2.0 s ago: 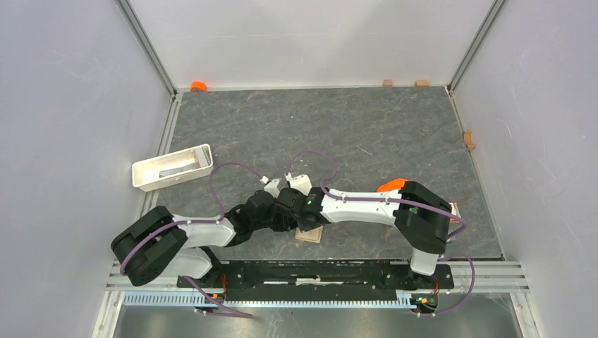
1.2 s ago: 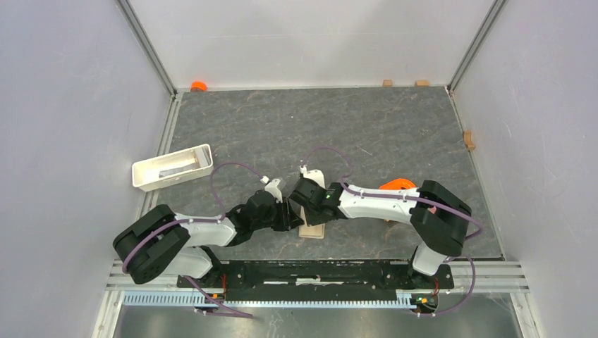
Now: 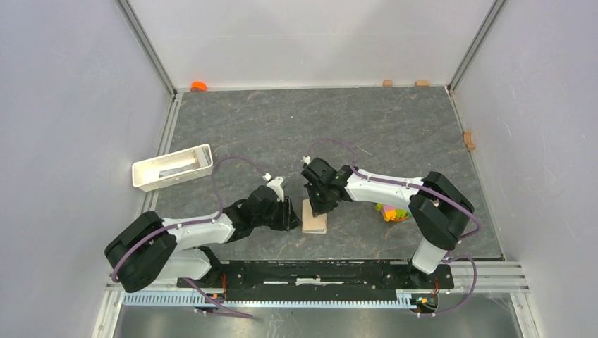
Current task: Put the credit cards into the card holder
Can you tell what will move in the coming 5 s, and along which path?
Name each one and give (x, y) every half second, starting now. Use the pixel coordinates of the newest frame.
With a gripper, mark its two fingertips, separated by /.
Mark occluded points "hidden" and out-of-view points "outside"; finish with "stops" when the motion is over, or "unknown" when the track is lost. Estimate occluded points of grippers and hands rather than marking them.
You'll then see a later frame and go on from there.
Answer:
robot's left gripper: (295, 222)/(301, 223) (300, 219)/(307, 220) (311, 208)/(317, 208) stops
robot's right gripper: (315, 213)/(315, 213) (327, 205)/(327, 205) stops

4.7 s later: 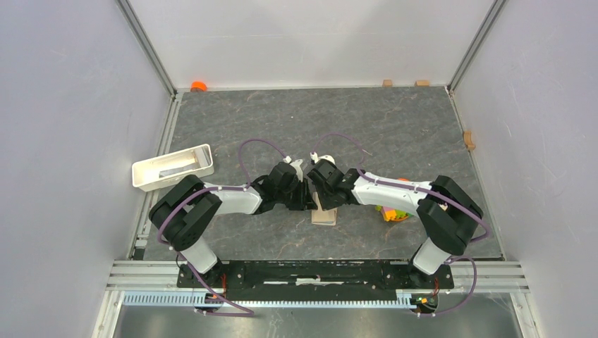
tan card holder: (324, 209) (324, 209) (324, 209) (324, 209) (324, 209) (321, 207) (315, 204) stops
robot's left gripper: (314, 207)/(316, 207) (314, 207)/(316, 207) (315, 207)/(316, 207) (315, 207)/(316, 207) (315, 207)/(315, 207) (307, 205)/(308, 204) (293, 205)/(298, 205) (286, 198)/(294, 197) (301, 190)/(306, 190) stops
robot's right gripper: (326, 205)/(326, 205) (325, 205)/(325, 205) (326, 206)/(326, 206) (326, 207)/(326, 207) (325, 207)/(325, 207) (316, 200)/(316, 200) (306, 193)/(307, 193) (309, 200)/(320, 197) (312, 193)/(317, 189) (315, 192)/(318, 191) (317, 190)/(317, 190)

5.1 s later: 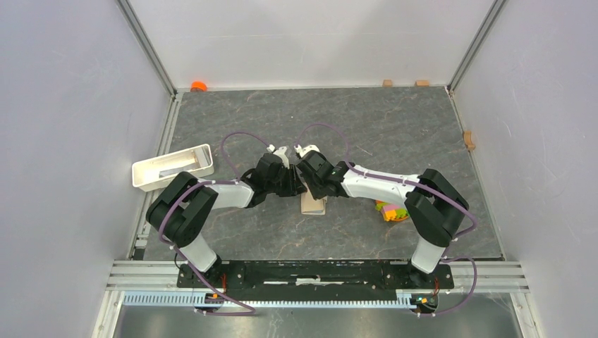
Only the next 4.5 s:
robot's left gripper: (301, 189)/(305, 189) (301, 189)/(305, 189) (301, 190)/(305, 189) (302, 190)/(305, 190) (302, 190)/(305, 190) (302, 190)/(305, 190) (302, 190)/(305, 190) (289, 187)/(306, 186) (249, 167)/(272, 161) (212, 169)/(239, 166)
robot's right gripper: (318, 190)/(318, 190) (316, 189)/(316, 189) (313, 191)/(313, 191) (311, 192)/(311, 192) (312, 193)/(312, 193) (314, 195)/(314, 195) (315, 197)/(315, 197) (313, 196)/(323, 194) (353, 176)/(373, 174) (389, 166)/(412, 165)

